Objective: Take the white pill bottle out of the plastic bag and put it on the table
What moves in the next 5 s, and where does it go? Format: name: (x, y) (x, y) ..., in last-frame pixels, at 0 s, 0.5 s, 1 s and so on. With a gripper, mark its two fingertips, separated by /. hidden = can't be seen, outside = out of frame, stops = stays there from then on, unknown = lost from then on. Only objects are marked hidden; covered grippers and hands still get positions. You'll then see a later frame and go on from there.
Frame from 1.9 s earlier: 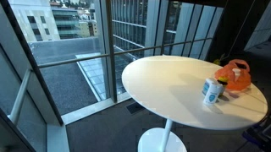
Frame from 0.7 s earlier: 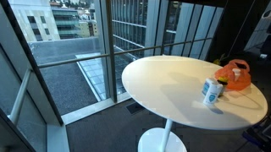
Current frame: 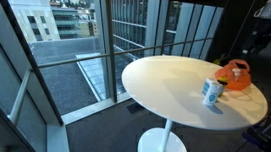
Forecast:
gripper: (253, 58)/(243, 59) (250, 60)/(239, 61) (249, 61)/(238, 62) (246, 64)/(235, 65) (247, 65)/(238, 67) (246, 64)/(239, 67) (239, 64)/(233, 67) (237, 67)/(231, 70) (237, 70)/(232, 73) (234, 71)/(232, 73) (235, 69)/(233, 70)

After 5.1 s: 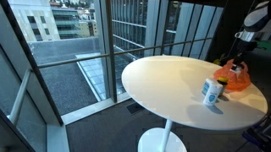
white pill bottle: (233, 75) (234, 65) (224, 55) (209, 55) (199, 62) (194, 69) (191, 77) (189, 81) (188, 84) stops
gripper: (236, 68)/(233, 69) (237, 59)/(235, 60) (228, 48)/(225, 50) (212, 48)/(209, 49) (200, 54)/(198, 56) (196, 61)/(193, 63) (192, 69)/(190, 71) (190, 75)/(188, 77) (189, 78)/(187, 81) (193, 73)/(188, 79) (210, 65)/(203, 69)

